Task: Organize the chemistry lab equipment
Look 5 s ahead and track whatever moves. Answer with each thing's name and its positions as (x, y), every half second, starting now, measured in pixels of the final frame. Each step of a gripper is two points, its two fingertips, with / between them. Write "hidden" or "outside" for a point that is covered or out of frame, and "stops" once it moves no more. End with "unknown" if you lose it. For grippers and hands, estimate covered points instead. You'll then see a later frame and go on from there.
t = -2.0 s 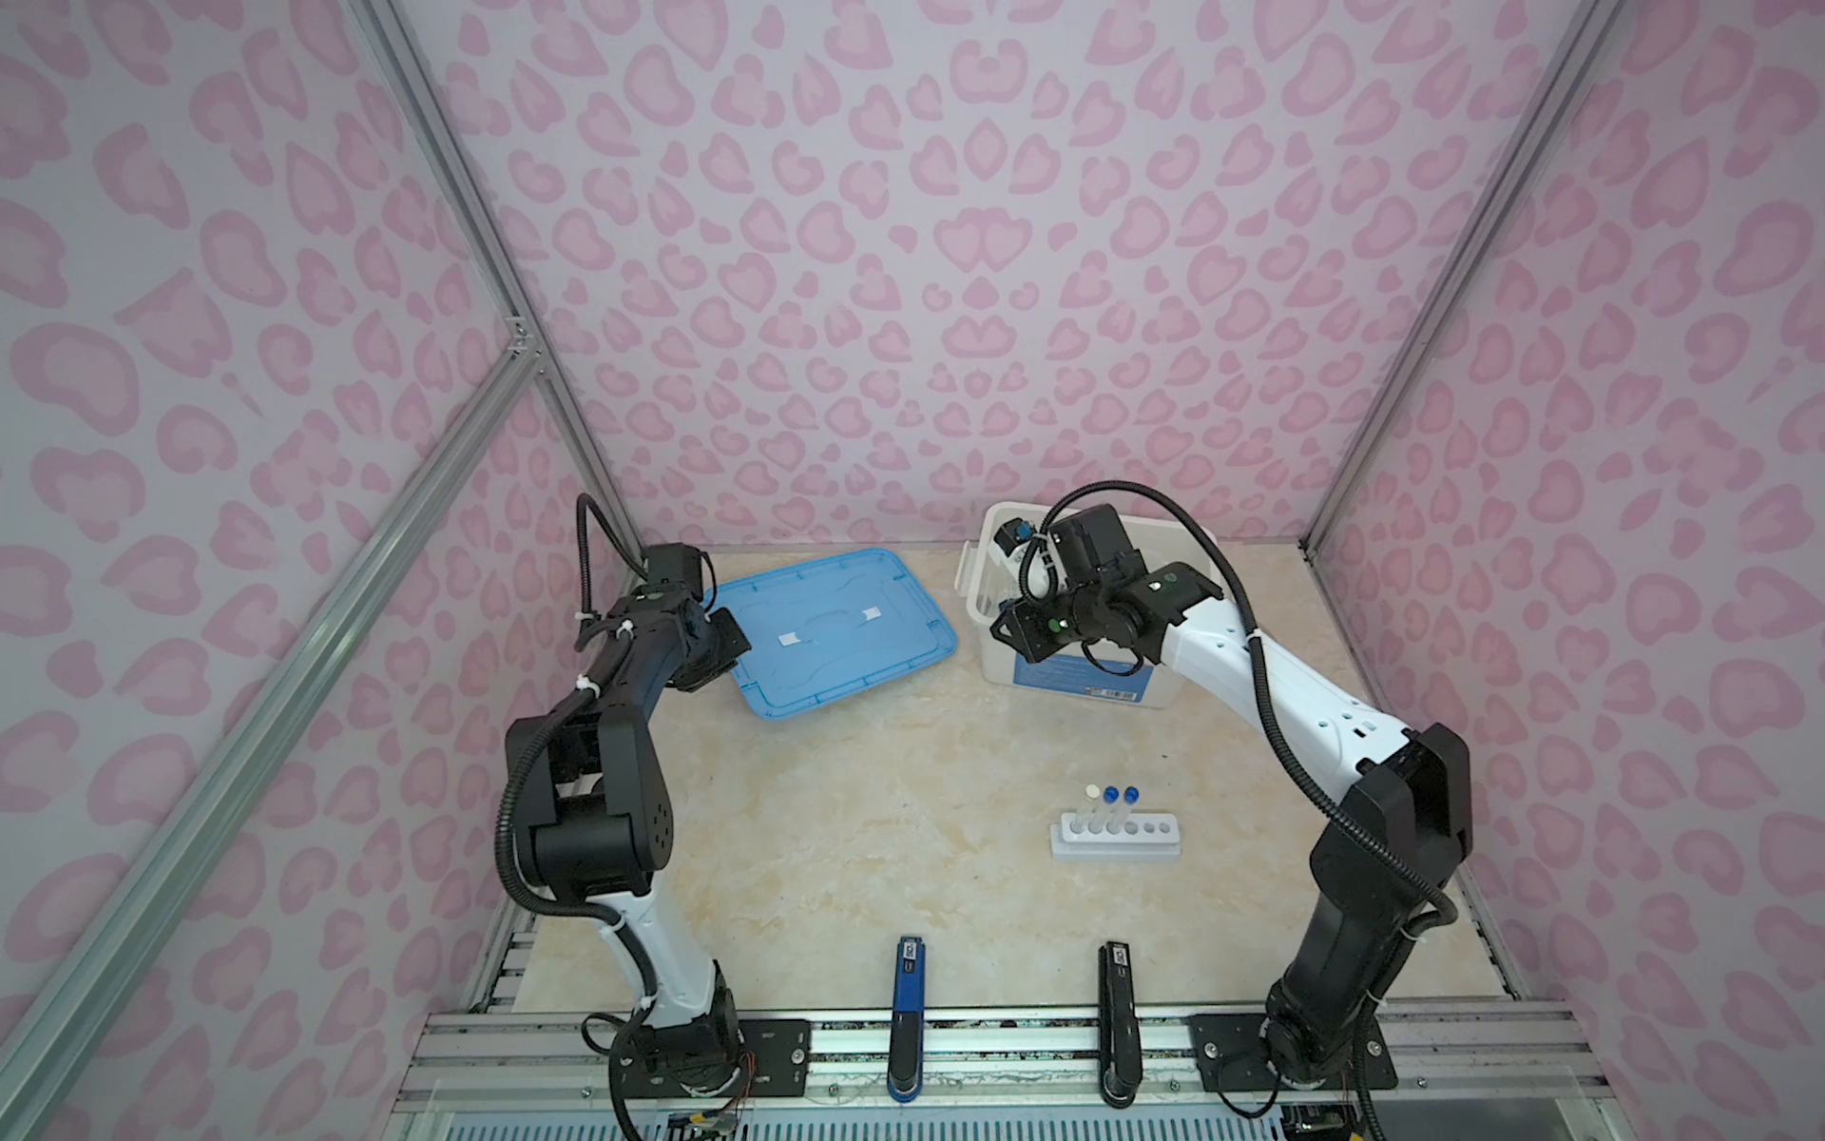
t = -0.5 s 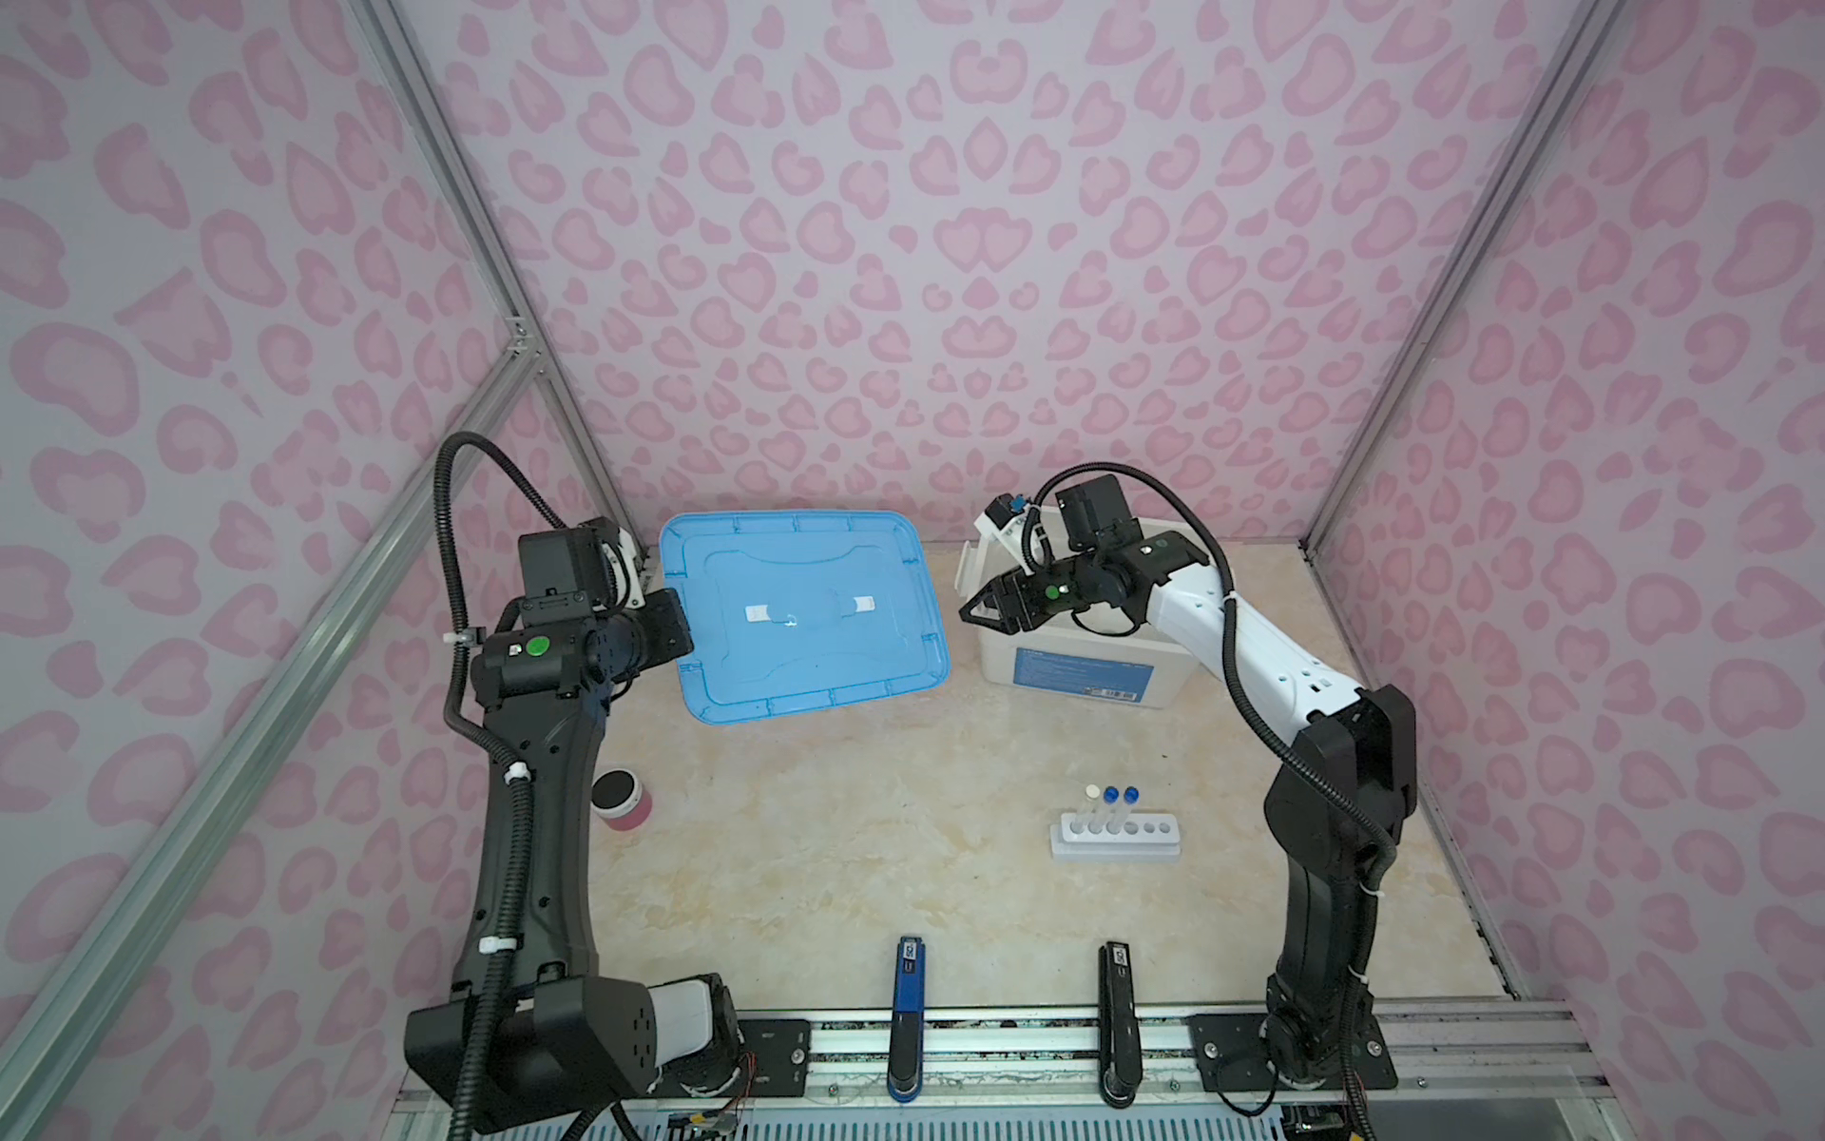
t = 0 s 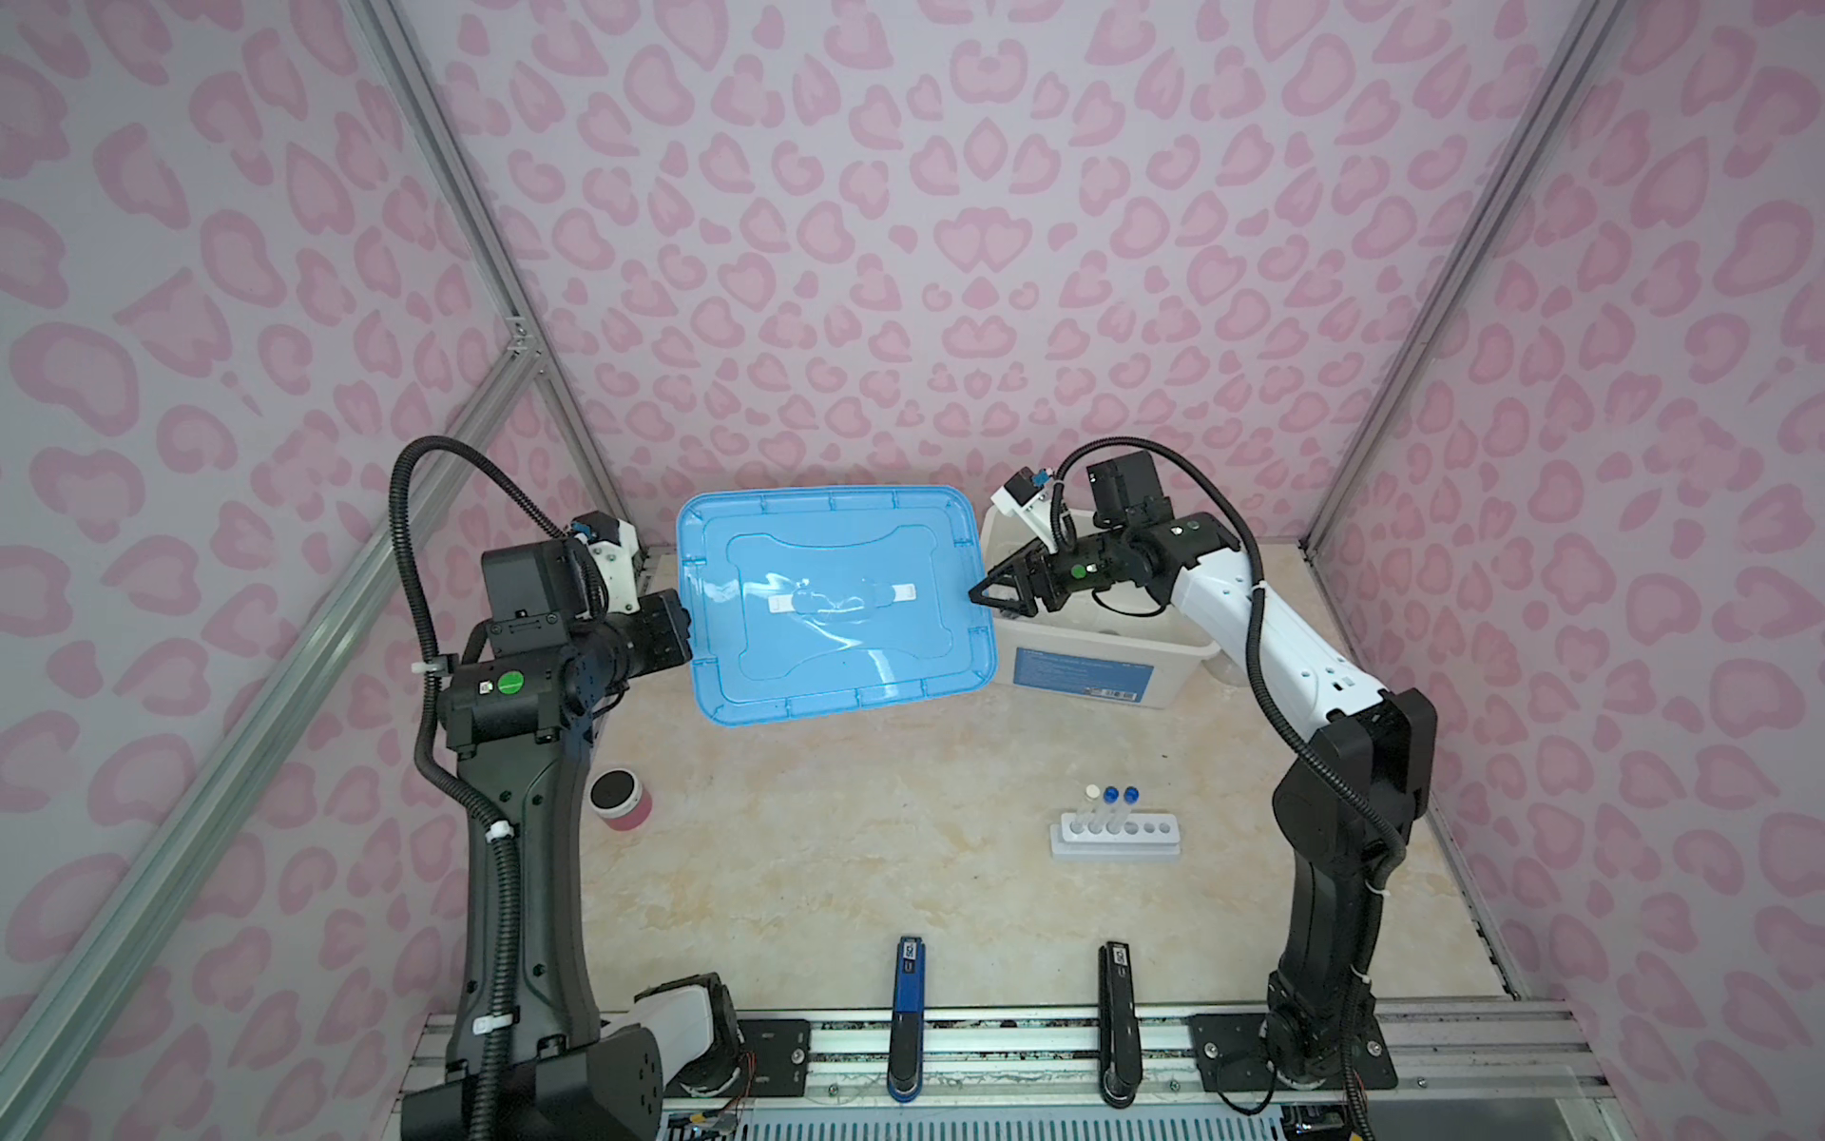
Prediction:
blue plastic lid: (835, 599) (853, 601) (862, 599) (875, 579) (922, 526) (954, 509) (919, 507) (921, 520) (917, 516) (911, 507) (894, 480)
robot's left gripper: (684, 616)/(686, 616) (697, 619)/(699, 619) (703, 617)/(706, 617) (700, 623)/(725, 617) (673, 588)/(720, 572) (736, 521)/(781, 477) (793, 487)/(826, 437) (816, 489)/(844, 447) (831, 486)/(845, 462) (834, 478)/(840, 464) (836, 467)/(840, 457)
robot's right gripper: (973, 595)/(990, 579) (981, 607)/(993, 592) (971, 617)/(975, 608) (973, 606)/(974, 604) (1020, 560)/(1025, 555) (1047, 554)/(1053, 546) (1005, 560)/(1010, 553) (996, 559)/(1000, 553) (984, 561)/(988, 555) (977, 563)/(980, 558) (963, 582)/(974, 556)

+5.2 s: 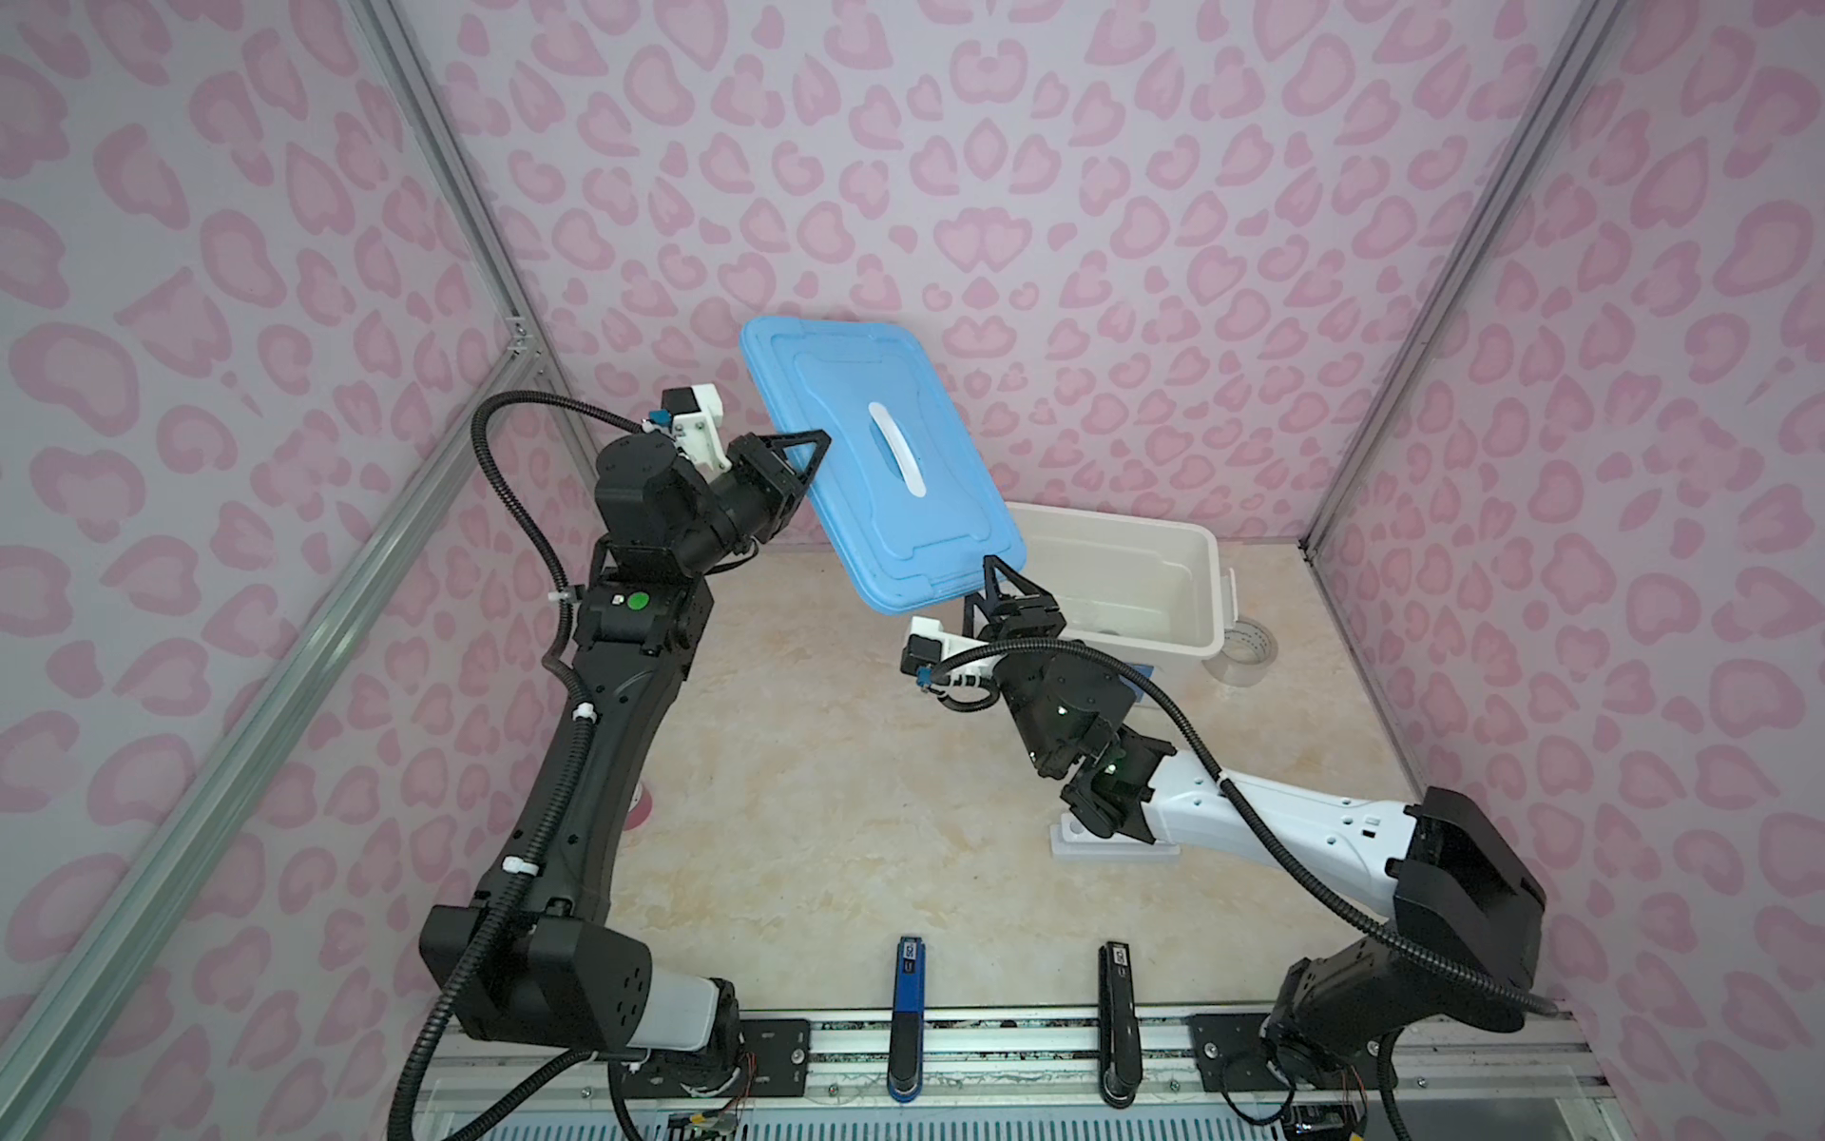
blue plastic lid: (884, 465) (870, 431) (881, 422) (895, 428) (910, 442) (917, 450) (934, 443) (994, 438) (1046, 500) (1067, 559) (1069, 555)
robot's left gripper: (823, 444)/(827, 436) (814, 414)/(818, 406) (819, 408)/(822, 401) (833, 412)/(836, 405) (843, 430)/(846, 424) (849, 442)/(852, 435) (852, 459)/(868, 433) (819, 495)/(847, 467) (785, 489)/(819, 465) (851, 485)/(883, 467) (930, 502)/(955, 486)
robot's right gripper: (972, 591)/(991, 559) (1064, 542)/(1111, 512) (1016, 560)/(1029, 573) (989, 535)/(975, 556) (988, 530)/(976, 542) (997, 529)/(993, 534) (1011, 518)/(1009, 520) (1073, 473)/(1071, 476) (1152, 519)/(1152, 521) (1154, 561)/(1154, 563) (1151, 565)/(1151, 567)

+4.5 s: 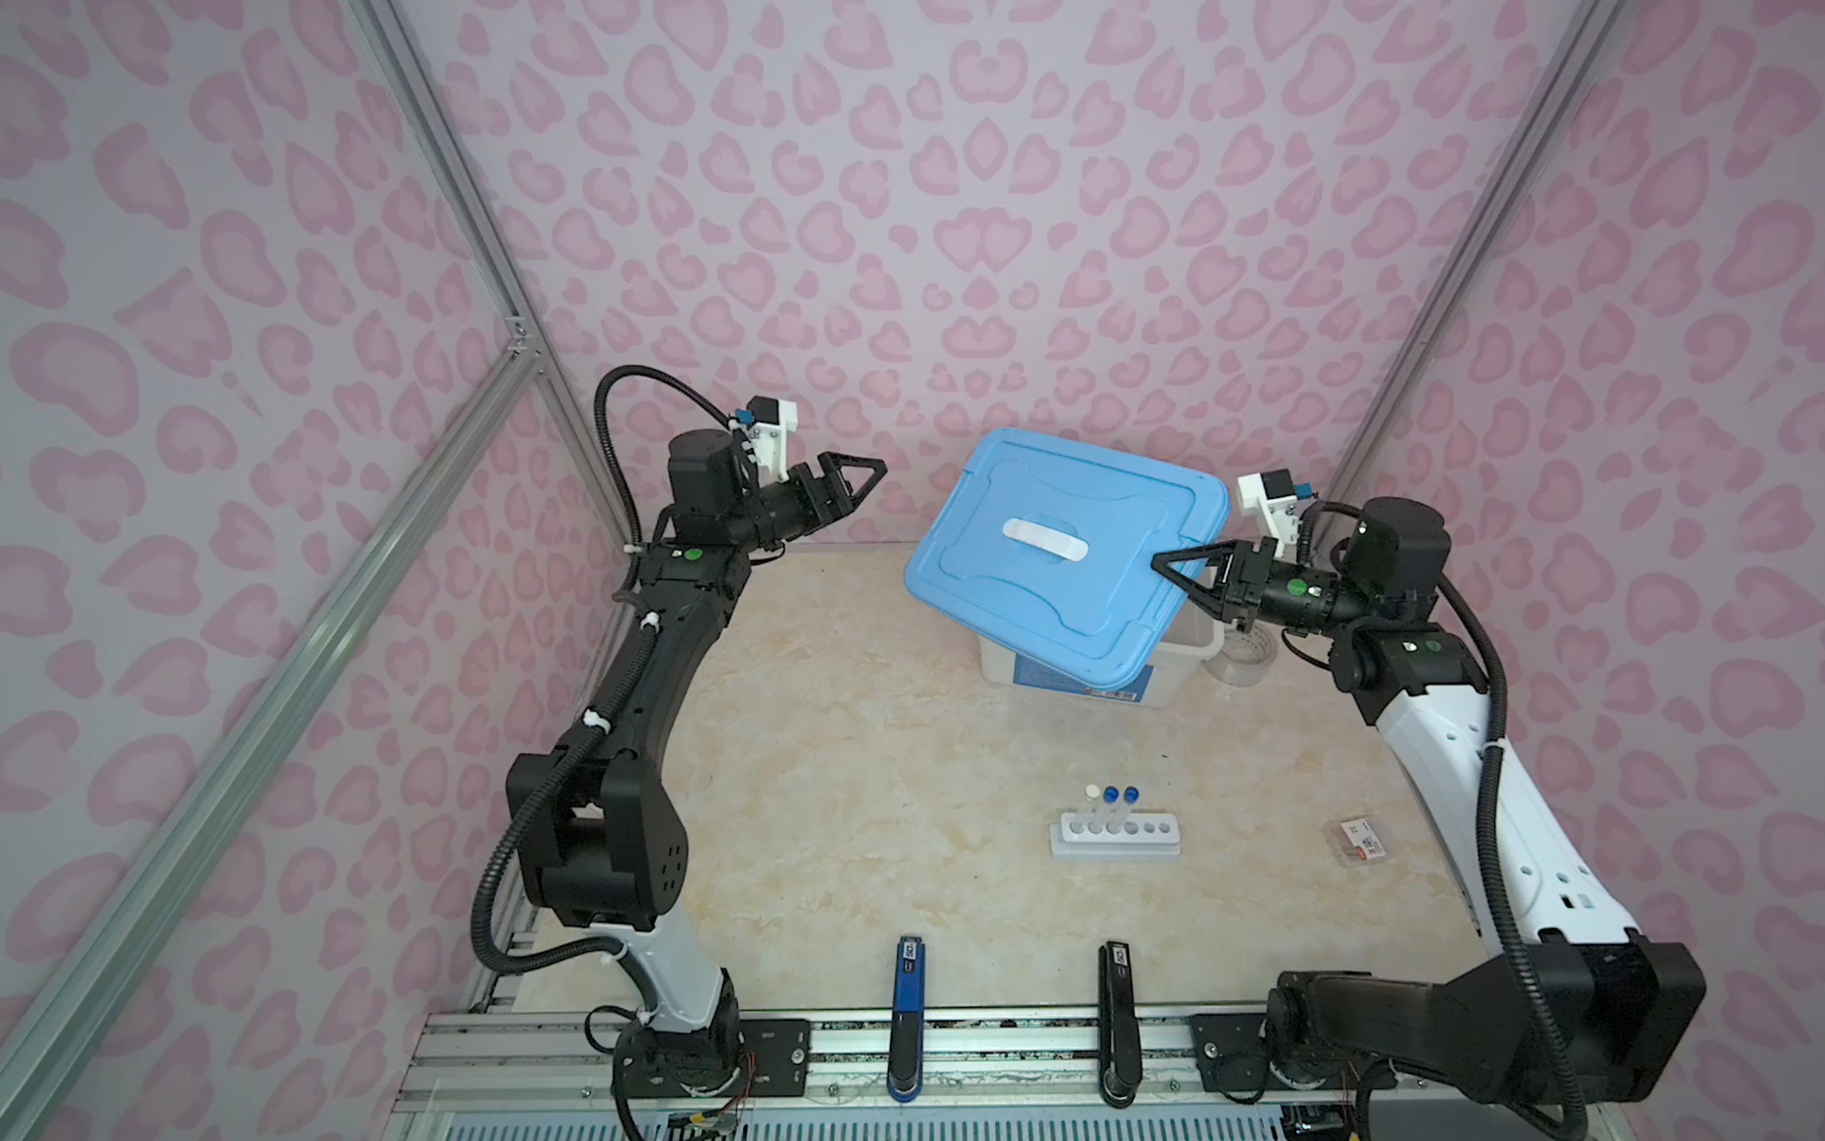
robot's left gripper: (851, 485)/(883, 467) (930, 502)/(955, 486) (950, 514)/(971, 499) (949, 514)/(969, 499) (960, 518)/(978, 503) (962, 524)/(980, 510) (964, 528)/(981, 514) (964, 531)/(982, 518) (967, 551)/(987, 538) stops
robot's right gripper: (1154, 561)/(1154, 563) (1151, 565)/(1151, 567) (1159, 554)/(1159, 556) (1164, 557)/(1164, 559) (1171, 549)/(1170, 560) (1185, 534)/(1187, 546) (1186, 548)/(1189, 557) (1192, 544)/(1195, 552) (1188, 542)/(1190, 551) (1191, 532)/(1197, 550) (1197, 538)/(1215, 559)

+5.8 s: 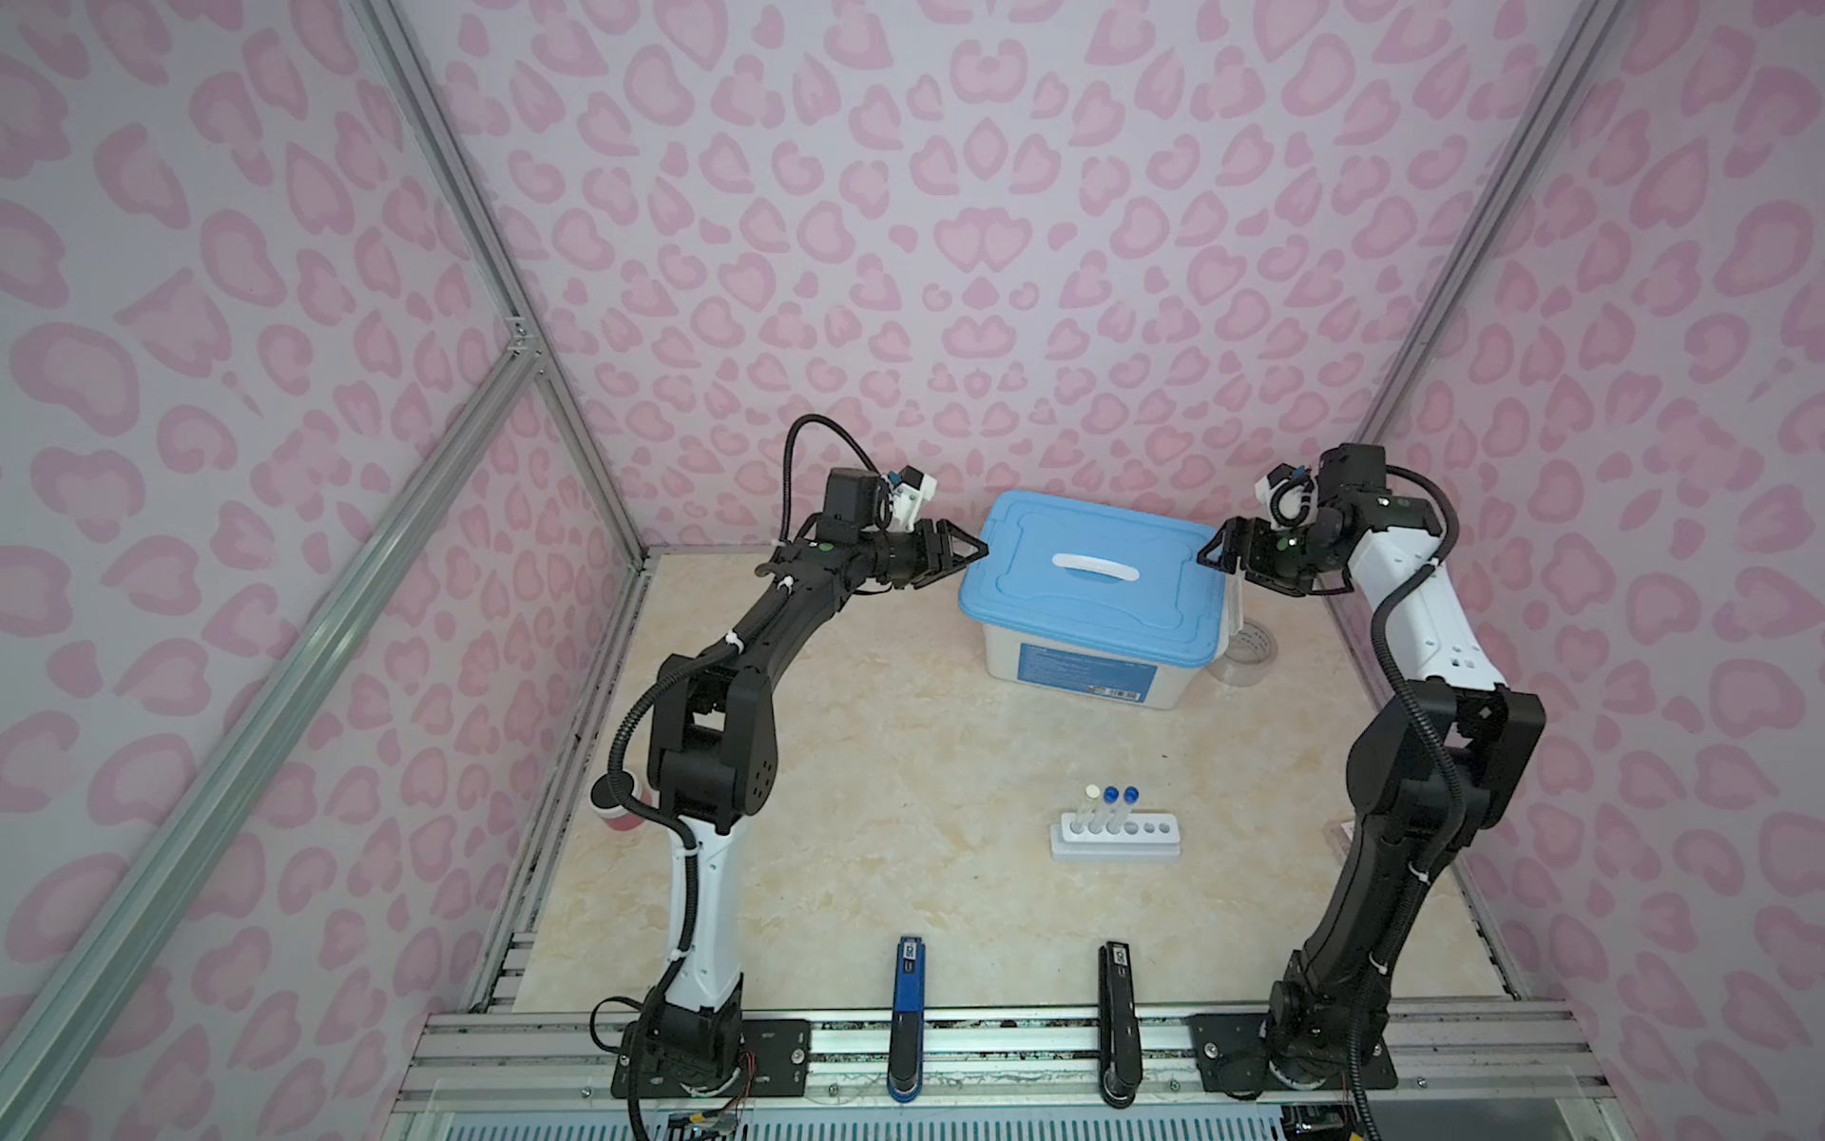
white storage bin: (1098, 605) (1098, 605) (1098, 605) (1095, 605) (1091, 605) (1087, 605) (1077, 608) (1065, 611) stops
robot's left gripper: (968, 561)/(988, 549) (965, 573)/(986, 561) (966, 576)/(986, 564) (974, 581)/(995, 569) (976, 584)/(996, 572) (975, 593)/(995, 581) (964, 605)/(986, 592) (956, 630)/(978, 618) (948, 629)/(978, 615) (911, 600)/(952, 589) (928, 529)/(975, 528)
robot's right gripper: (1200, 559)/(1245, 576) (1204, 592)/(1241, 601) (1202, 587)/(1231, 595) (1206, 576)/(1229, 583) (1203, 578)/(1227, 585) (1193, 575)/(1216, 581) (1169, 567)/(1190, 572) (1153, 564)/(1174, 568) (1152, 571)/(1173, 574) (1154, 574)/(1175, 577) (1160, 577)/(1188, 582)

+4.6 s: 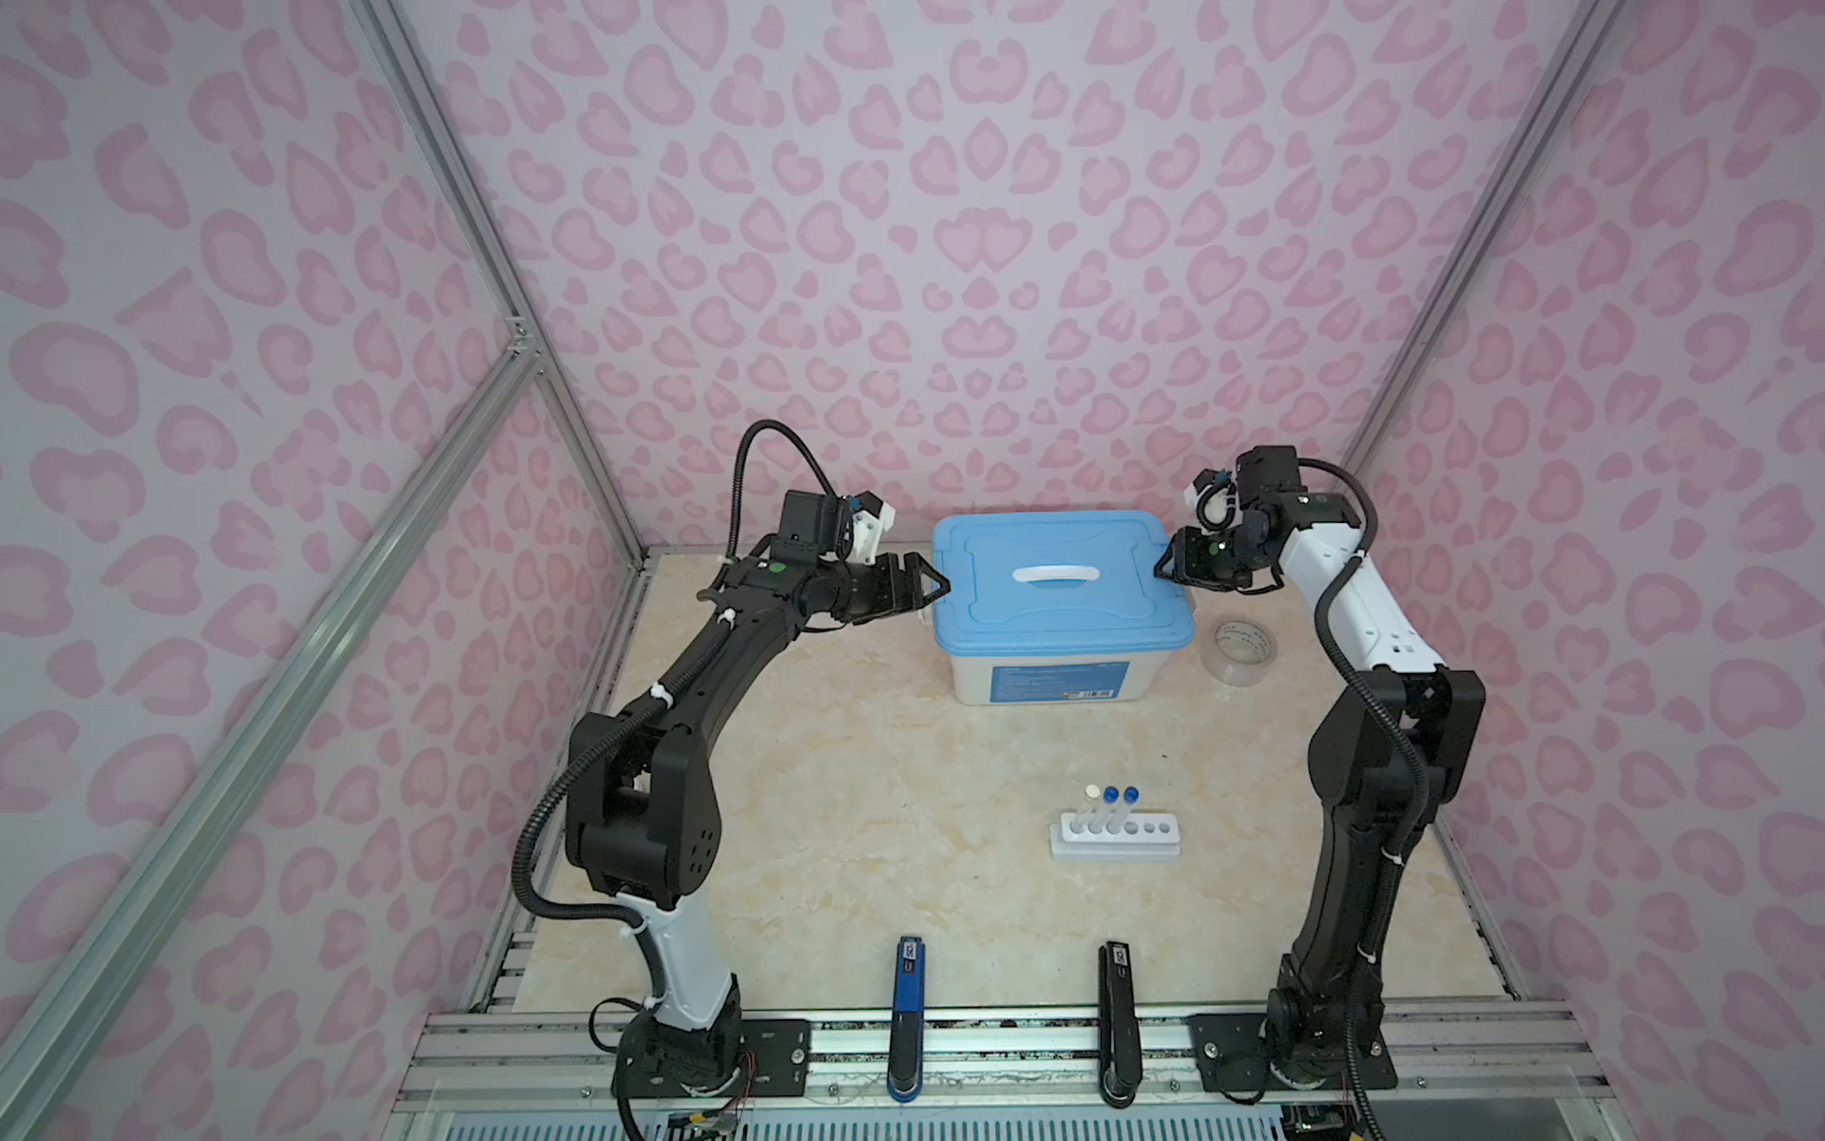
robot's left gripper: (906, 597)/(948, 586) (949, 522)/(996, 524) (1016, 564)/(1061, 572) (1034, 581)/(1076, 589) (1038, 591)/(1079, 598) stops
robot's right gripper: (1155, 575)/(1176, 578) (1162, 573)/(1191, 578) (1186, 570)/(1220, 582) (1190, 567)/(1227, 587) (1177, 570)/(1207, 594) (1159, 570)/(1187, 594) stops

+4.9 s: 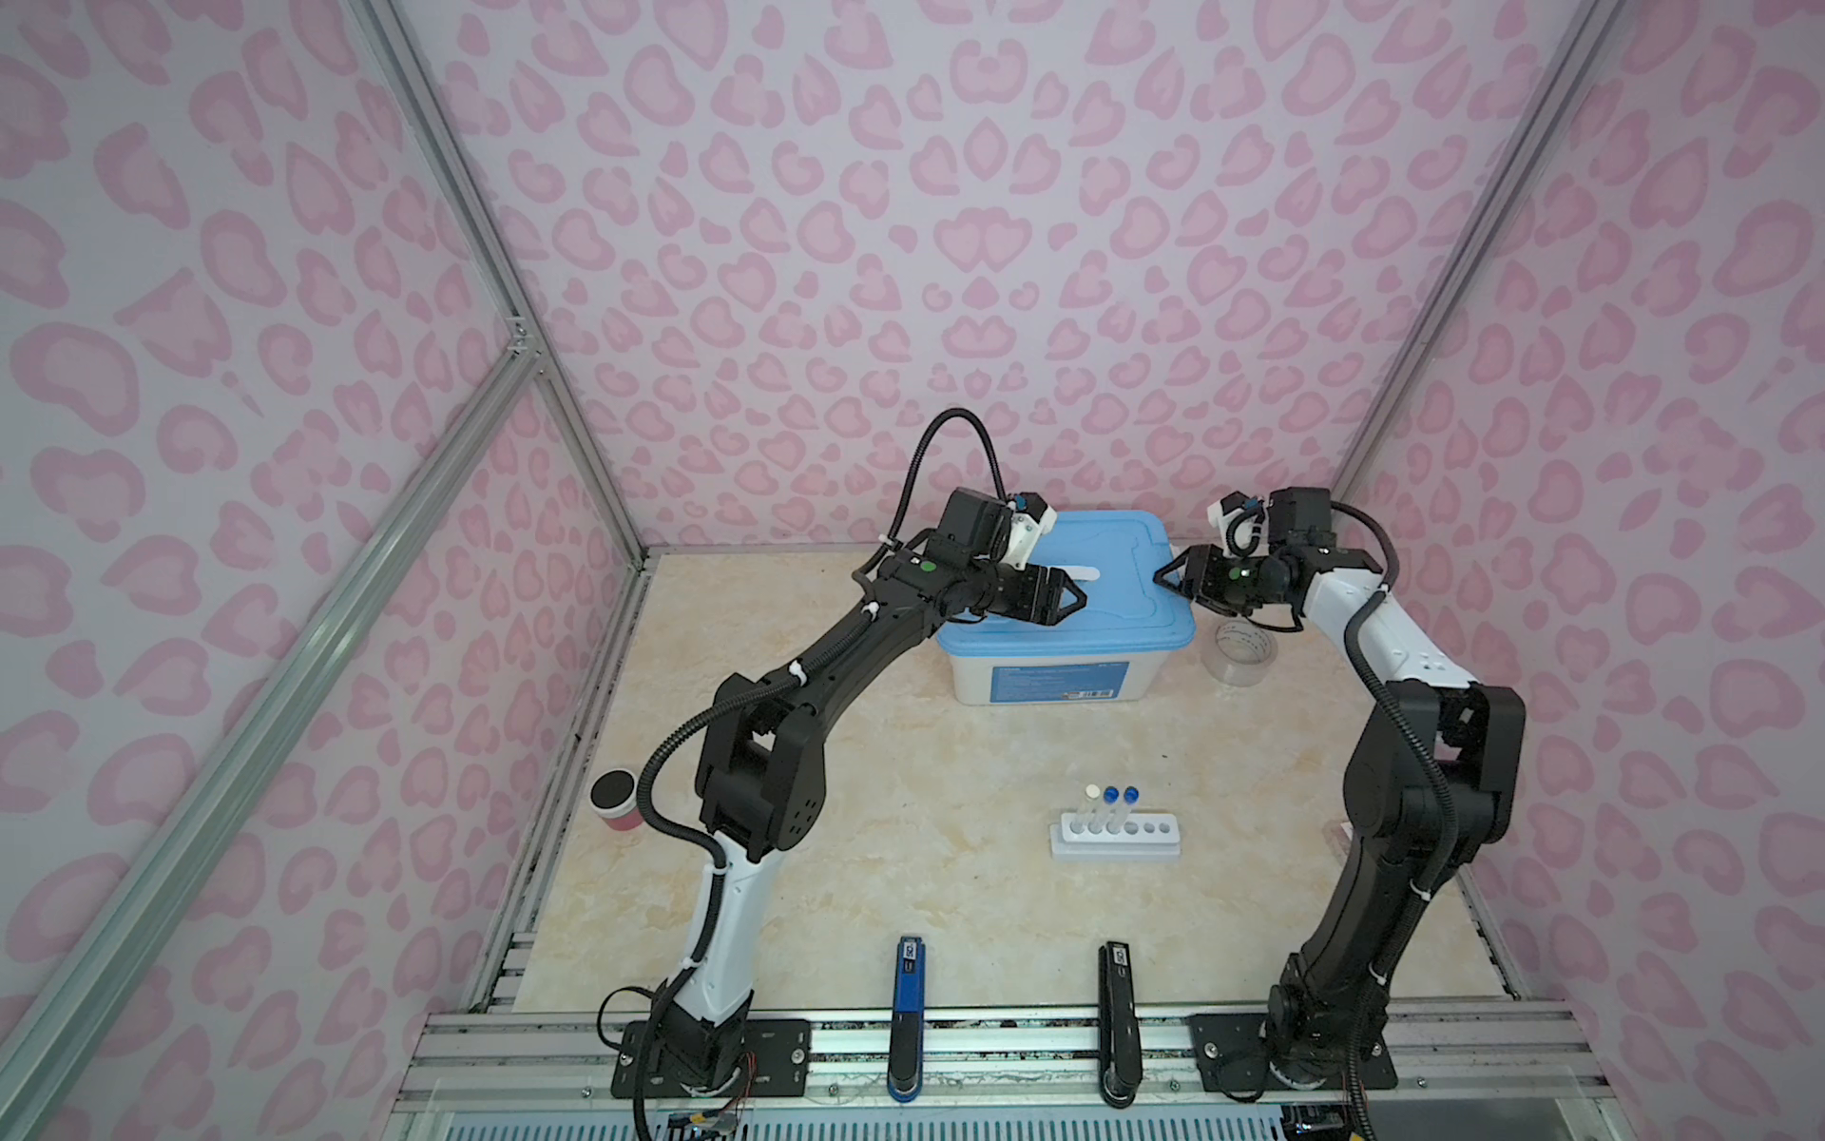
robot's left gripper: (1047, 594)/(1085, 602) (1047, 595)/(1085, 602) (1048, 595)/(1086, 602) (1048, 595)/(1087, 602) (1049, 594)/(1088, 601) (1052, 586)/(1091, 593) (1043, 555)/(1086, 566) (926, 551)/(975, 553) (868, 583)/(911, 564) (871, 604)/(913, 579) (897, 609)/(935, 585)
robot's right gripper: (1154, 578)/(1177, 589) (1153, 578)/(1177, 587) (1152, 578)/(1176, 585) (1154, 579)/(1177, 585) (1157, 576)/(1178, 580) (1156, 565)/(1183, 569) (1138, 549)/(1168, 549) (1049, 552)/(1078, 544) (984, 568)/(1012, 557) (976, 586)/(1002, 574) (973, 594)/(998, 582)

